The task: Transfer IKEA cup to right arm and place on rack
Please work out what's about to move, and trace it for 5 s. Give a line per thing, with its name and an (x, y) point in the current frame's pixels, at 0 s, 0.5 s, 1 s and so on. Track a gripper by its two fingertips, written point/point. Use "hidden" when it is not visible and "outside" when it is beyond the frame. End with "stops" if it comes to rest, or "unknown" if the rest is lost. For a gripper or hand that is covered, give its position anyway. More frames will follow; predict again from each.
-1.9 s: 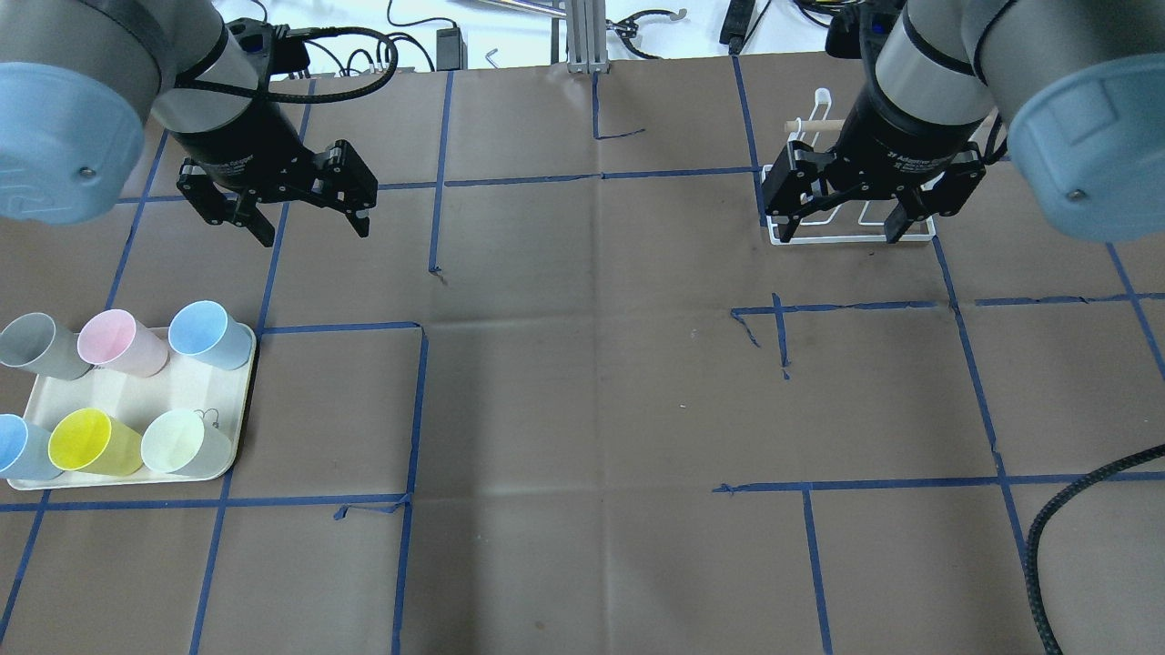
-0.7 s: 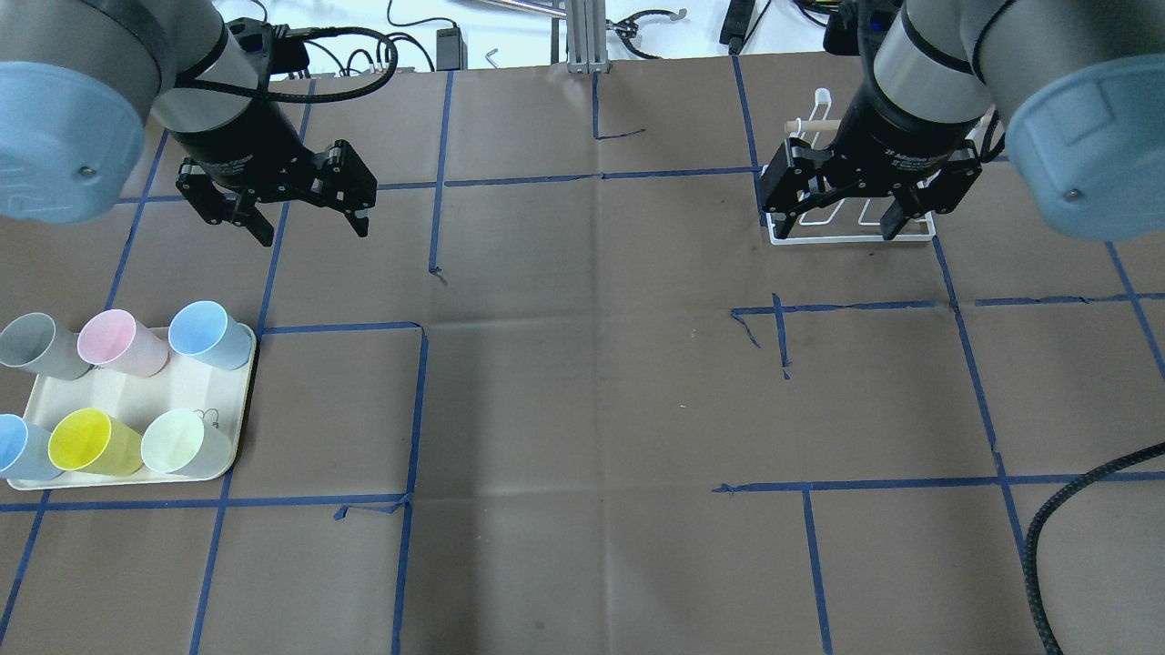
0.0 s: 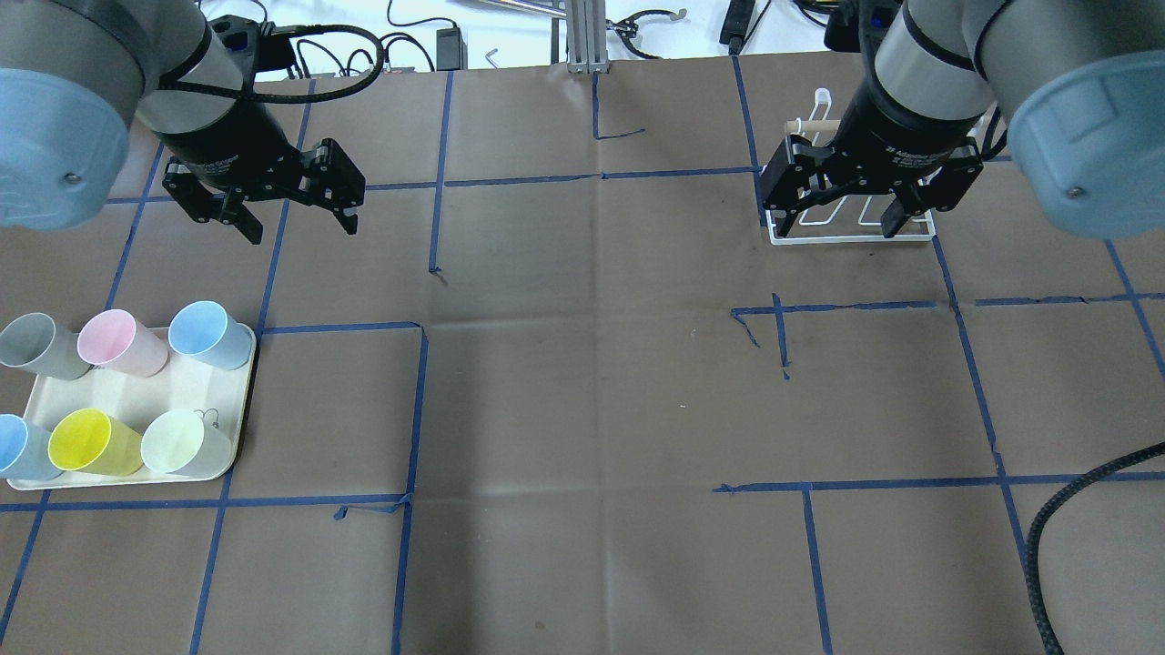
light blue cup: (211, 337) (211, 337) (211, 337) (211, 337) (211, 337) (211, 337) (211, 337) (204, 336) (169, 320) (201, 243) (248, 175)
robot's left gripper: (262, 235)/(349, 227) (161, 228)/(246, 221) (100, 259)/(180, 256) (134, 273)/(207, 274) (183, 305)/(249, 306) (206, 331)/(269, 331) (204, 332)/(261, 334) (207, 339)/(216, 339) (186, 303)/(188, 303) (207, 200)/(209, 200) (313, 160)/(315, 160)
robot's right gripper: (782, 230)/(879, 232) (782, 232)/(878, 234) (781, 233)/(877, 235) (781, 232)/(877, 234) (781, 226)/(877, 228) (774, 202)/(868, 207) (762, 177)/(850, 182) (738, 148)/(820, 153) (681, 131)/(756, 135) (653, 88)/(715, 125) (663, 83)/(694, 149)

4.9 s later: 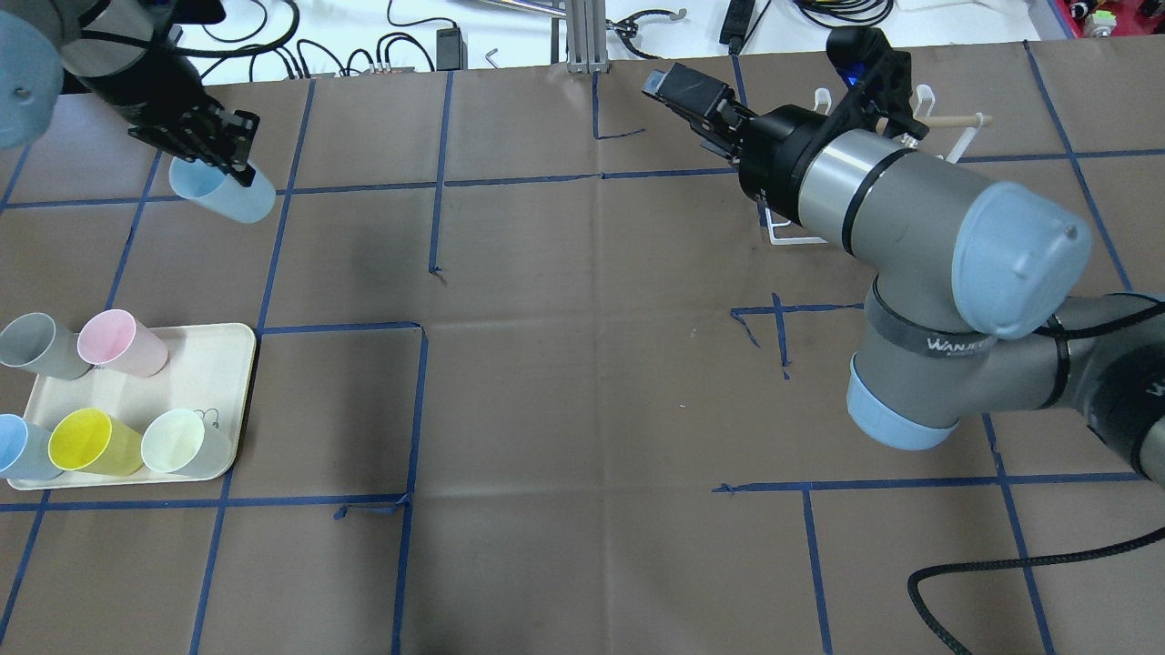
light blue cup: (224, 187) (309, 145) (393, 102) (485, 108) (516, 153) (534, 175) (553, 184) stops
robot's left gripper: (281, 169)/(283, 169) (372, 121)/(373, 121) (442, 86)/(444, 86) (503, 124)/(505, 125) (524, 180)/(525, 181) (544, 196)/(545, 197) (557, 203)/(558, 204) (559, 204)/(561, 205) (559, 203)/(561, 204) (558, 200)/(561, 202) (535, 184)/(568, 210)
robot's right gripper: (656, 84)/(698, 143) (674, 97)/(676, 176) (673, 123)/(661, 204) (649, 152)/(643, 233) (639, 159)/(630, 241) (614, 148)/(608, 233) (598, 141)/(593, 228) (581, 136)/(578, 222) (568, 138)/(568, 217) (561, 146)/(562, 208) (560, 147)/(561, 208)

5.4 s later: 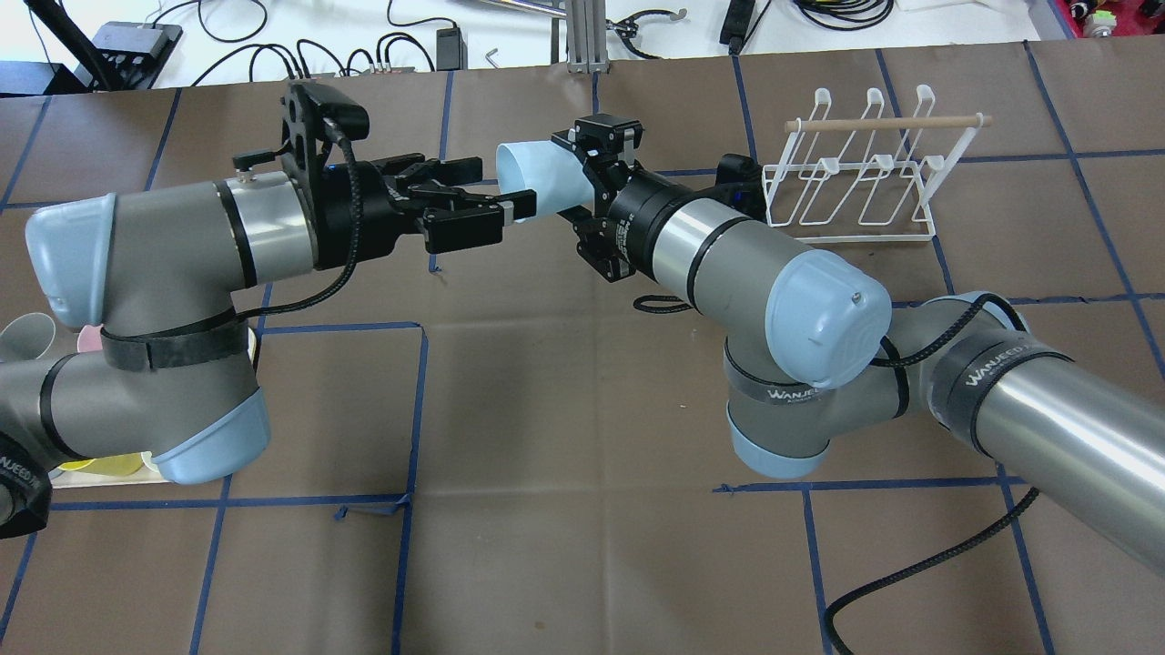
light blue cup: (550, 178) (612, 118) (685, 87) (759, 62) (834, 36) (842, 41) (837, 53) (831, 67) (825, 80) (812, 118) (814, 124)
robot's left gripper: (484, 168)/(533, 199) (364, 164)/(422, 167) (288, 202)/(359, 185) (259, 217)/(349, 207) (243, 217)/(336, 213) (238, 219)/(330, 214) (250, 218)/(341, 210) (251, 218)/(342, 210) (225, 233)/(316, 226) (123, 313)/(213, 310) (58, 370)/(142, 370)
robot's right gripper: (560, 139)/(561, 201) (616, 80)/(625, 138) (718, 17)/(747, 62) outside/(853, 13) outside (838, 8)/(892, 14) (828, 18)/(880, 24) (816, 39)/(866, 44) (811, 55)/(860, 60) (804, 50)/(874, 57) (802, 25)/(875, 32)

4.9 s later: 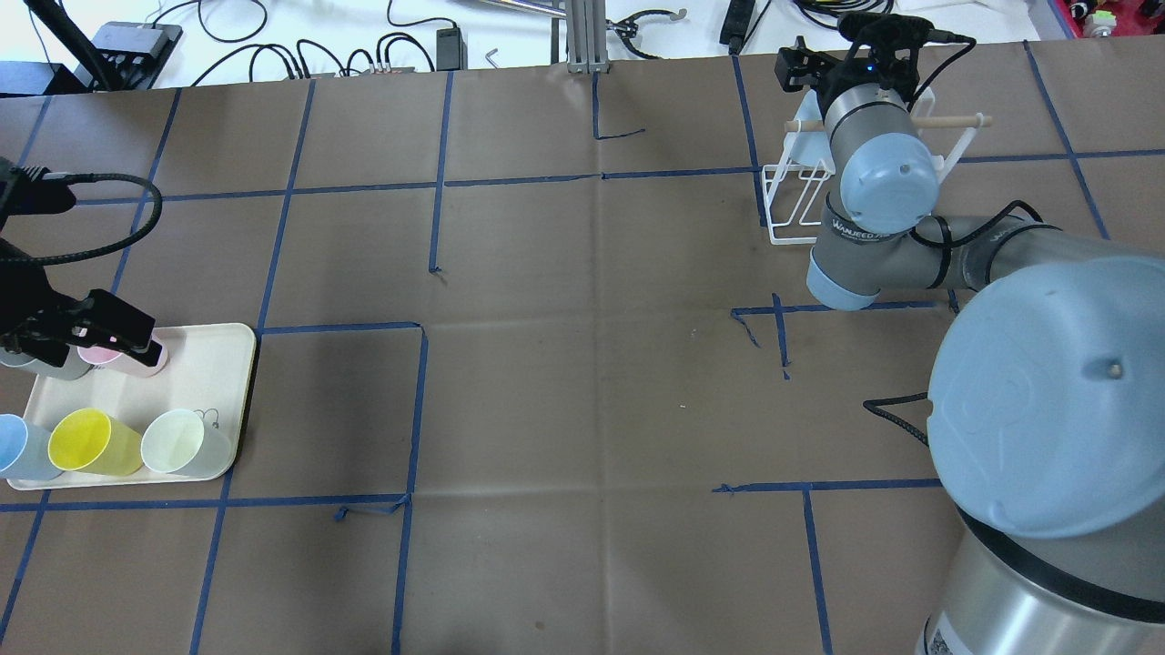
pale greenish-white cup: (187, 444) (187, 444) (187, 444) (187, 444) (187, 444) (183, 444) (149, 393) (155, 272) (309, 153) (410, 67) (442, 36)
robot's left gripper: (63, 362)/(148, 361) (91, 387)/(170, 387) (149, 407)/(220, 408) (172, 424)/(238, 423) (175, 437)/(239, 436) (193, 442)/(214, 442) (174, 400)/(176, 400) (163, 270)/(164, 270) (314, 147)/(316, 147) (412, 66)/(413, 66) (456, 61)/(456, 62)
robot's right gripper: (803, 37)/(874, 44) outside outside (699, 43)/(766, 82) (632, 71)/(669, 136) (634, 74)/(654, 149) (635, 75)/(654, 150) (634, 77)/(654, 152) (634, 78)/(654, 152) (636, 82)/(655, 157) (635, 98)/(643, 178)

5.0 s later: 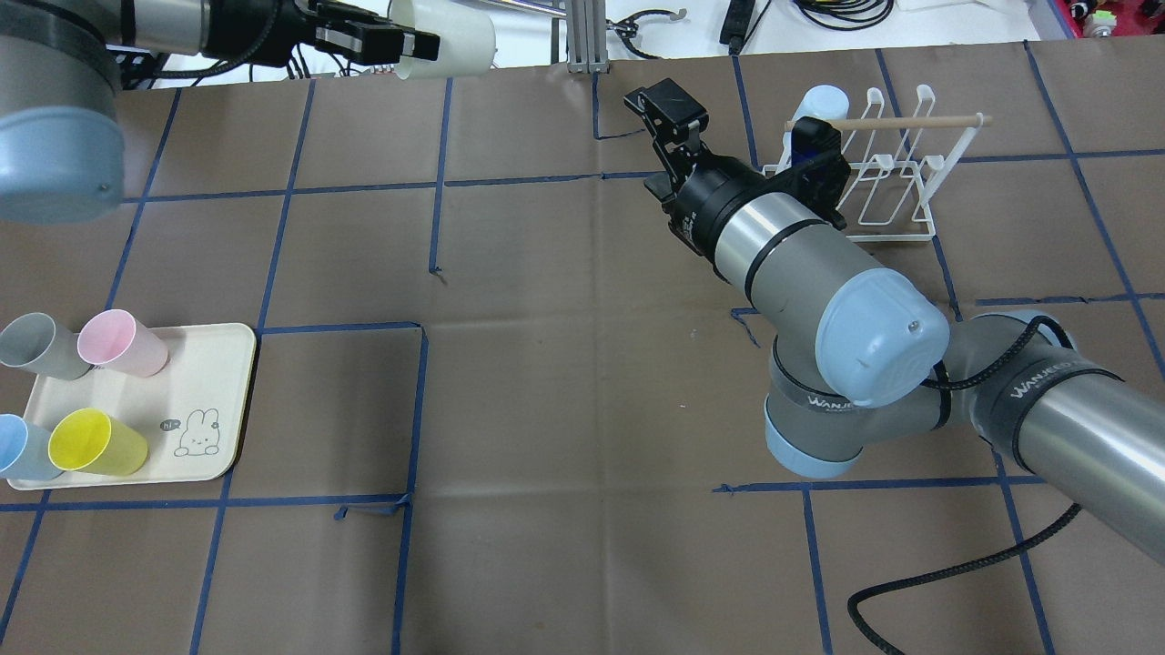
pale greenish-white cup: (442, 36) (497, 100) (513, 138) (517, 141) (521, 143) (522, 144) (521, 146) (521, 145) (530, 132) (564, 93) (639, 67)
robot's left gripper: (456, 61)/(456, 62) (492, 126)/(493, 128) (509, 166)/(509, 167) (515, 172)/(516, 174) (516, 173)/(517, 175) (516, 173)/(517, 174) (516, 172)/(517, 173) (508, 159)/(518, 174) (472, 139)/(509, 189) (383, 108)/(426, 148) (297, 67)/(354, 71)
robot's right gripper: (635, 98)/(643, 178) (614, 110)/(614, 196) (594, 116)/(595, 203) (570, 106)/(574, 193) (548, 93)/(554, 180) (536, 90)/(543, 176) (531, 105)/(537, 166) (531, 106)/(537, 166) (530, 101)/(536, 161) (549, 63)/(555, 125) (637, 11)/(652, 68)

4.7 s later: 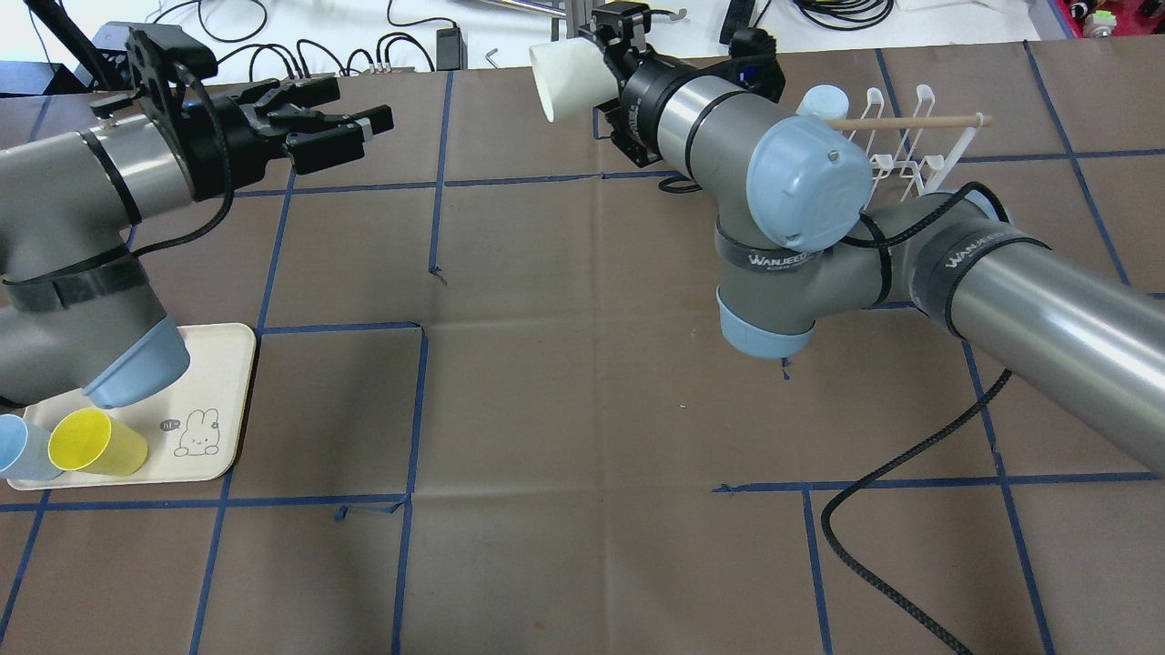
pale greenish-white cup: (579, 76) (683, 60) (788, 43) (859, 40) (914, 40) (937, 47) (927, 75) (915, 105) (910, 116) stops
robot's left gripper: (341, 85)/(391, 112) (287, 84)/(352, 76) (264, 176)/(346, 166) (243, 212)/(332, 203) (248, 214)/(337, 204) (269, 214)/(358, 205) stops
robot's right gripper: (586, 33)/(595, 94) outside/(699, 51) outside/(833, 13) outside/(925, 2) (922, 1)/(977, 1) (930, 3)/(984, 4) (917, 37)/(969, 38) (910, 46)/(973, 48) (909, 27)/(983, 29) outside outside

